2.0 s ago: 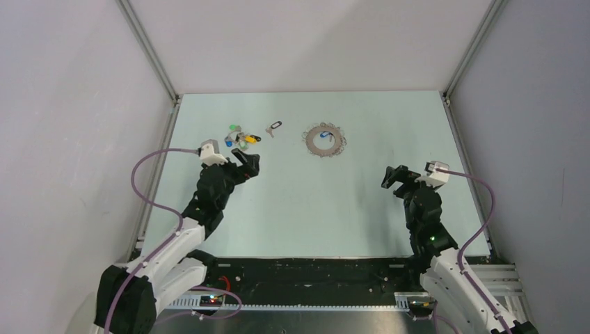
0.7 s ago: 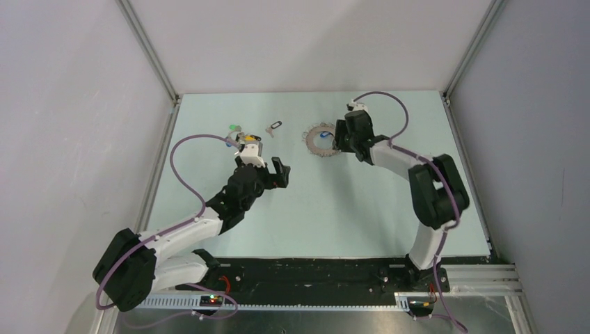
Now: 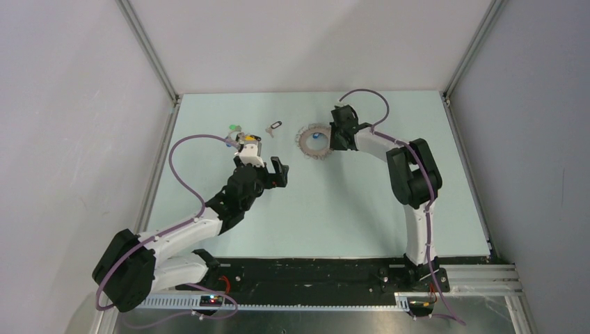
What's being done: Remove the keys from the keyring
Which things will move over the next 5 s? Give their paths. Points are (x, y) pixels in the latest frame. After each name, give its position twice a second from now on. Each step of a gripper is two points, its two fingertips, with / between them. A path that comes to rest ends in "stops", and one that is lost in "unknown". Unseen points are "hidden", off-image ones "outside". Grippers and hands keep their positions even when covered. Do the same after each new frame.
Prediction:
large metal keyring disc with small rings: (315, 141) (318, 149) (315, 167) (309, 168) (310, 171) (311, 172) (308, 169) (298, 173) (301, 148) (304, 122) (308, 94)
key with blue tag: (318, 136) (319, 147) (333, 178) (317, 176) (311, 173) (331, 173) hidden hidden hidden (314, 145) (313, 121)
robot's left gripper: (263, 165)/(287, 166) (264, 165)/(288, 166) (280, 160)/(303, 167) (296, 167)/(311, 175) (307, 174)/(307, 174) (322, 177)/(322, 177) (311, 175)/(311, 175) (290, 180)/(290, 180) (288, 182)/(288, 182) (252, 138)/(280, 158) (277, 149)/(302, 161)
robot's right gripper: (334, 147)/(334, 147) (331, 145)/(331, 145) (321, 147)/(321, 147) (313, 150)/(313, 150) (322, 153)/(336, 148) (343, 171)/(358, 157) (336, 180)/(346, 157) (319, 188)/(323, 163) (307, 168)/(308, 161) (318, 139)/(318, 139) (328, 108)/(328, 108)

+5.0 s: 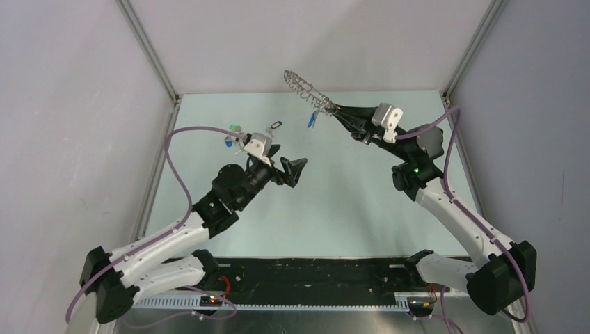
large metal keyring disc with small rings: (309, 92) (307, 91) (304, 93) (302, 95) (302, 95) (303, 95) (302, 94) (302, 95) (308, 90) (325, 112) hidden
robot's left gripper: (281, 146)/(305, 158) (302, 115)/(325, 130) (315, 110)/(322, 116) (318, 112)/(320, 114) (317, 112)/(321, 115) (315, 113)/(322, 119) (315, 116)/(320, 120) (314, 116)/(316, 118) (313, 117)/(313, 117) (287, 137)/(287, 137) (284, 149)/(284, 149)
robot's right gripper: (328, 104)/(328, 104) (326, 104)/(326, 104) (324, 106)/(324, 106) (322, 107)/(322, 107) (322, 107)/(322, 107) (322, 107)/(322, 107) (323, 107)/(323, 107) (322, 107)/(322, 107) (325, 103)/(325, 103) (334, 139)/(356, 127) (333, 149)/(345, 136)

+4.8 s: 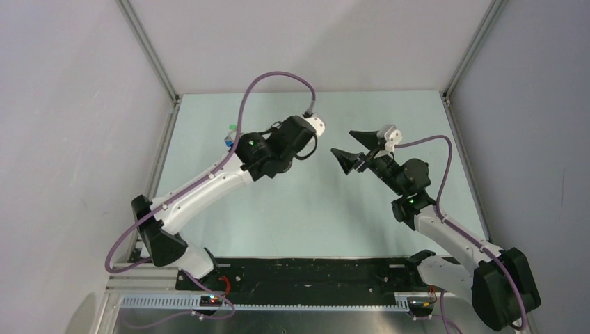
large metal keyring disc with small rings: hidden (268, 162) (305, 187) (297, 171) (288, 155) hidden hidden hidden hidden (287, 179) (289, 181)
robot's left gripper: (276, 144)/(276, 144) (282, 161)/(282, 161) (286, 157)/(286, 157) stops
robot's right gripper: (333, 147)/(349, 132) (330, 156)/(337, 144) (318, 169)/(319, 162) (305, 172)/(306, 167) (301, 167)/(301, 163) (292, 174)/(296, 157) (288, 170)/(297, 152) (288, 164)/(293, 154) (290, 167)/(296, 156) (295, 163)/(302, 151) (300, 160)/(306, 150)

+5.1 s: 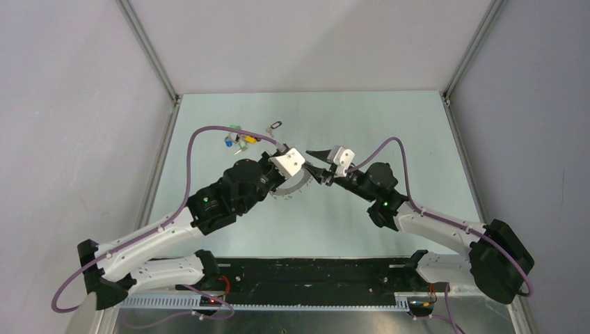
large metal keyring disc with small rings: (289, 181) (293, 183) (287, 181) (291, 181) (296, 189) (299, 190) (297, 189) (296, 190) (296, 188) (301, 188) (305, 187)
robot's left gripper: (286, 157)/(286, 157) (287, 156)/(287, 156) (289, 153)/(289, 153) (289, 155)/(289, 155) (292, 177)/(292, 177) (294, 176)/(294, 176) stops
robot's right gripper: (300, 161)/(305, 152) (294, 174)/(296, 167) (292, 183)/(293, 177) (312, 181)/(316, 173) (318, 182)/(323, 172) (313, 190)/(317, 180) (302, 190)/(305, 182) (296, 180)/(299, 173) (300, 175)/(301, 173) (304, 175)/(304, 175) (307, 178)/(307, 178)

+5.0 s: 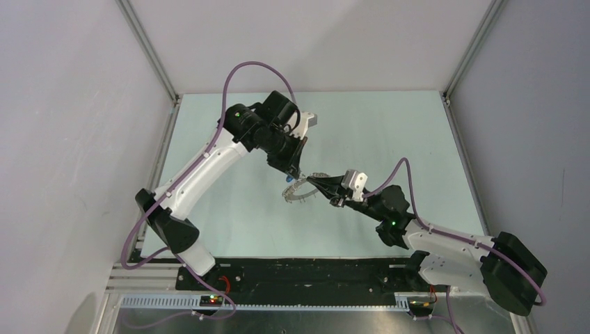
robot's right gripper: (307, 178)/(307, 178) (304, 178)/(304, 178) (306, 178)/(306, 177) (304, 193)/(306, 189) (306, 189)/(309, 183) (305, 188)/(309, 179) (302, 183)/(306, 174) (300, 180)/(304, 170) (299, 174)/(301, 169) (303, 172)/(304, 170) (307, 171)/(307, 171)

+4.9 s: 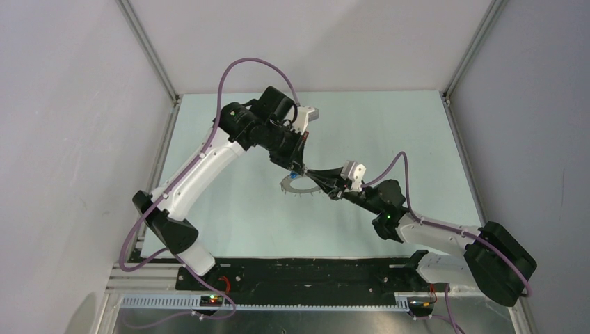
robot's right gripper: (306, 172)/(307, 171) (306, 172)/(307, 171) (302, 175)/(305, 170) (301, 175)/(303, 172) (300, 176)/(303, 170) (299, 174)/(301, 170) (304, 172)/(304, 172) (305, 176)/(305, 176) (303, 179)/(303, 179) (302, 181)/(302, 181) (310, 175)/(310, 175)

